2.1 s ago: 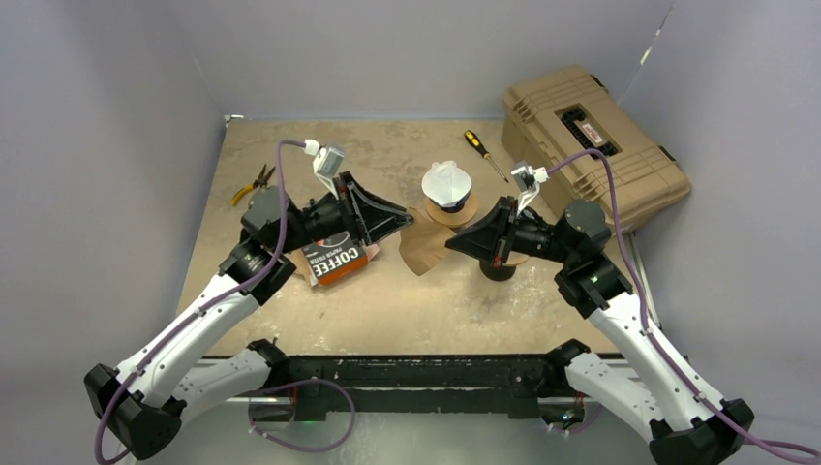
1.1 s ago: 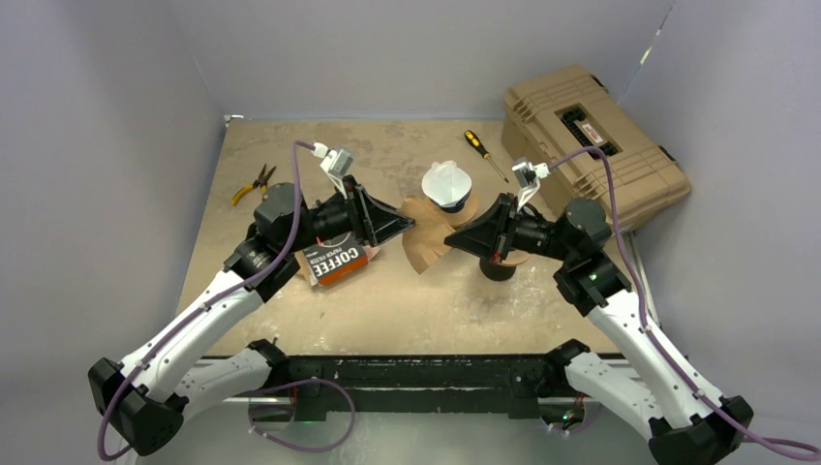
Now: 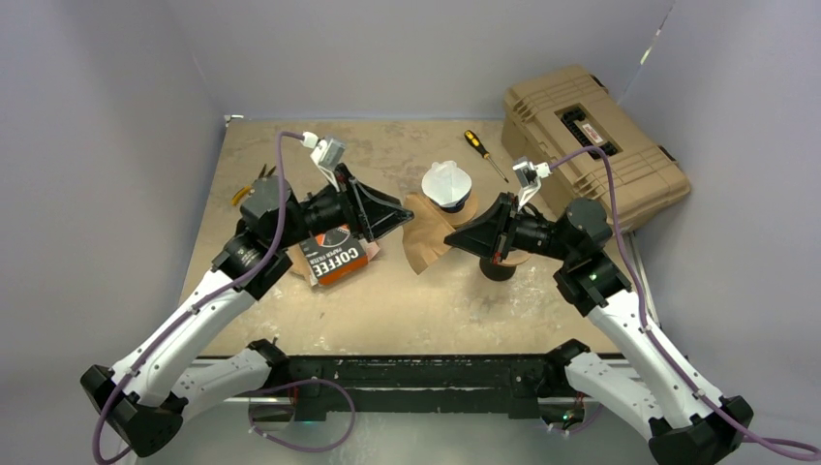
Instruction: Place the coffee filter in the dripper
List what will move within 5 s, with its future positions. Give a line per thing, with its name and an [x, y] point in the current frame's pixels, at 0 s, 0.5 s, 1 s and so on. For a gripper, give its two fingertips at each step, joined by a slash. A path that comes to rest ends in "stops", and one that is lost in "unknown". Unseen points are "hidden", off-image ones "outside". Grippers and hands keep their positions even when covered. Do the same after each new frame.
brown paper coffee filter: [427, 232] [424, 235] [423, 234] [422, 235] [422, 235] [422, 235] [422, 235] [419, 230] [412, 246] [415, 272] [417, 269]
robot's left gripper: [401, 201]/[412, 212] [408, 206]/[416, 214] [401, 211]/[407, 217] [405, 207]/[409, 211] [407, 211]/[410, 215] [408, 214]/[410, 219] [403, 210]/[404, 211] [402, 208]/[403, 209] [407, 230]/[408, 232] [418, 274]/[417, 276] [426, 282]/[425, 283]
robot's right gripper: [445, 236]/[445, 236] [445, 236]/[445, 236] [445, 236]/[445, 236] [444, 236]/[444, 236] [444, 235]/[444, 235] [444, 234]/[444, 234] [443, 236]/[443, 236] [440, 240]/[448, 225] [444, 228]/[459, 214] [439, 232]/[456, 221] [416, 266]/[432, 251]

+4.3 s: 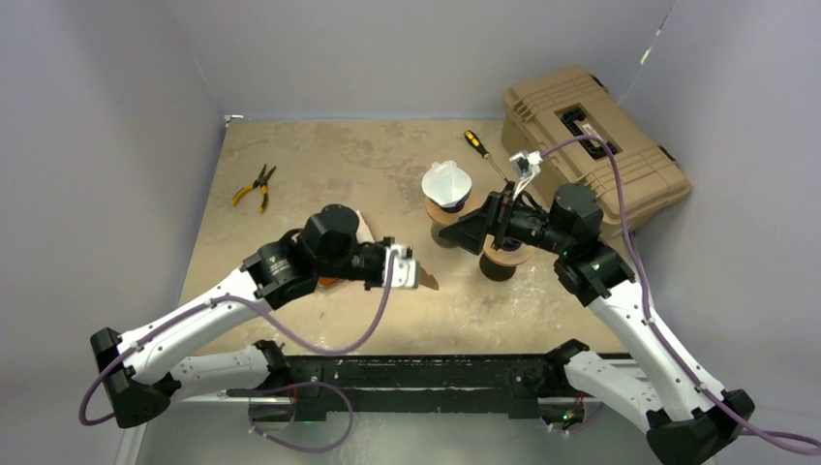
robot's left gripper: [418, 268]/[418, 270] [423, 282]/[423, 284] stops
robot's right gripper: [441, 230]/[458, 219] [434, 246]/[450, 235] [411, 265]/[426, 254] [419, 253]/[430, 247] [416, 257]/[428, 250] [421, 258]/[421, 258] [421, 254]/[425, 251] [408, 264]/[424, 249] [408, 268]/[413, 264] [412, 265]/[422, 258] [418, 262]/[418, 262]

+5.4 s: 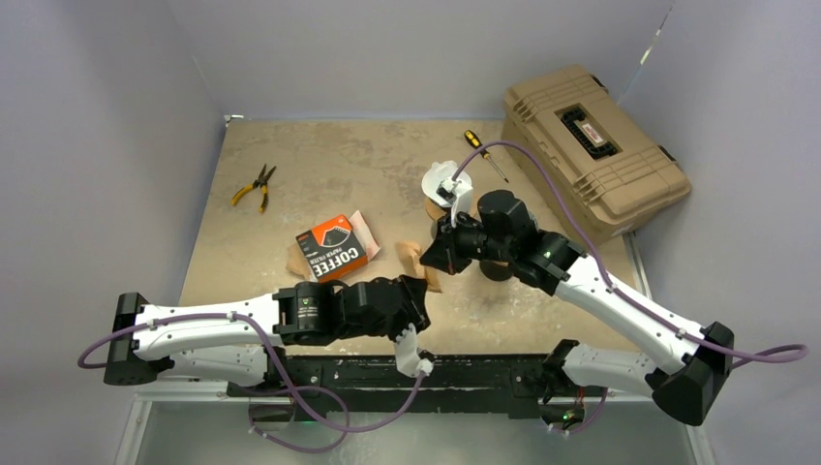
brown paper coffee filter: [418, 267] [432, 238] [451, 213] [492, 204] [510, 186] [517, 198] [516, 210] [515, 220] stops
robot's left gripper: [428, 284]/[422, 290] [425, 228]/[439, 277] [392, 196]/[441, 218] [445, 195]/[487, 213] [474, 190]/[505, 205] [494, 195]/[522, 210] [493, 199]/[523, 213] [489, 211]/[516, 221] [483, 212]/[509, 219] [490, 218]/[509, 224] [498, 221]/[512, 225]
robot's right gripper: [421, 259]/[421, 259] [427, 240]/[427, 240] [463, 203]/[463, 203] [497, 195]/[497, 195] [519, 182]/[519, 182] [522, 191]/[522, 191] [523, 205]/[523, 205] [517, 218]/[517, 218] [515, 215]/[515, 215] stops

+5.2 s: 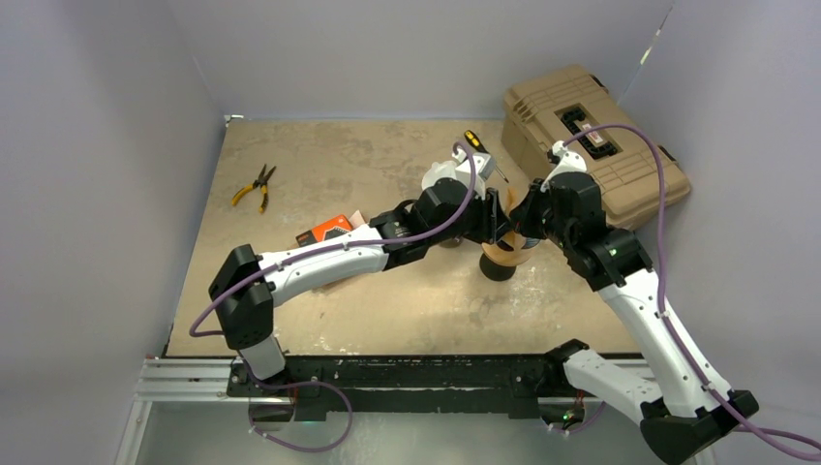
robot's right gripper: [511, 212]/[511, 212] [509, 213]/[510, 213] [499, 208]/[527, 211] [509, 213]/[522, 214] [519, 215]/[530, 216] [527, 219]/[537, 220] [514, 203]/[538, 206] [502, 199]/[536, 203] [505, 207]/[533, 209] [516, 214]/[522, 214] [531, 216]/[531, 216]

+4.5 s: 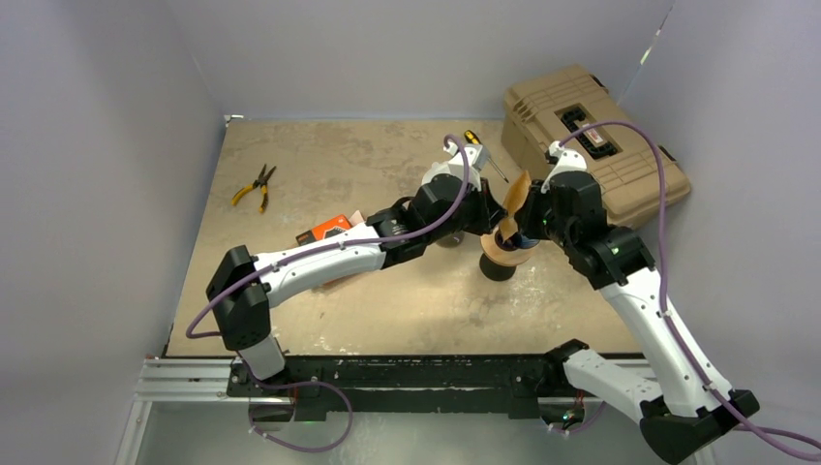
robot's right gripper: [517, 214]/[522, 214] [532, 216]/[532, 216] [541, 216]/[541, 216] [503, 203]/[530, 205] [515, 208]/[521, 209] [530, 214]/[531, 214] [537, 219]/[538, 219] [535, 216]/[545, 217] [517, 206]/[532, 208] [512, 211]/[536, 213] [526, 214]/[533, 215]

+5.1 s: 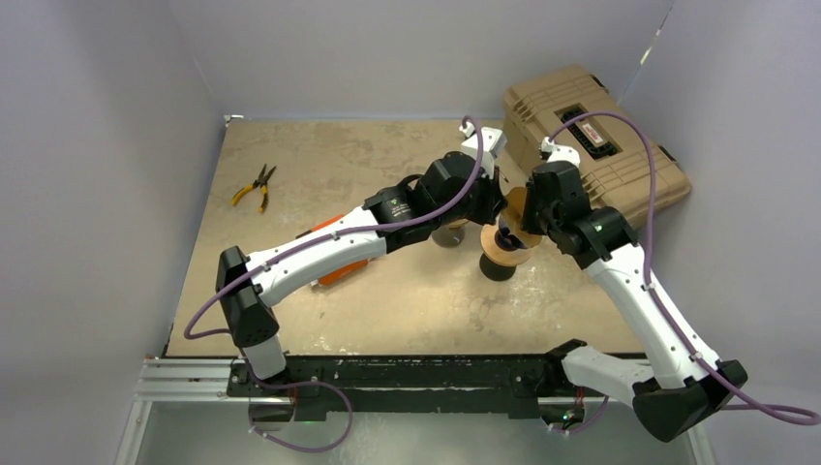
robot's left gripper: [505, 202]/[507, 202] [510, 214]/[511, 214] [511, 214]/[513, 215] [509, 214]/[511, 215] [496, 213]/[511, 217] [487, 211]/[510, 218] [491, 219]/[503, 223] [489, 217]/[495, 219] [478, 214]/[504, 222] stops
robot's right gripper: [527, 215]/[535, 215] [514, 213]/[541, 215] [524, 206]/[550, 211] [533, 211]/[544, 213] [528, 214]/[543, 217] [528, 219]/[544, 223] [528, 221]/[530, 221] [526, 220]/[528, 220] [520, 219]/[538, 223] [512, 217]/[538, 222] [514, 201]/[548, 207]

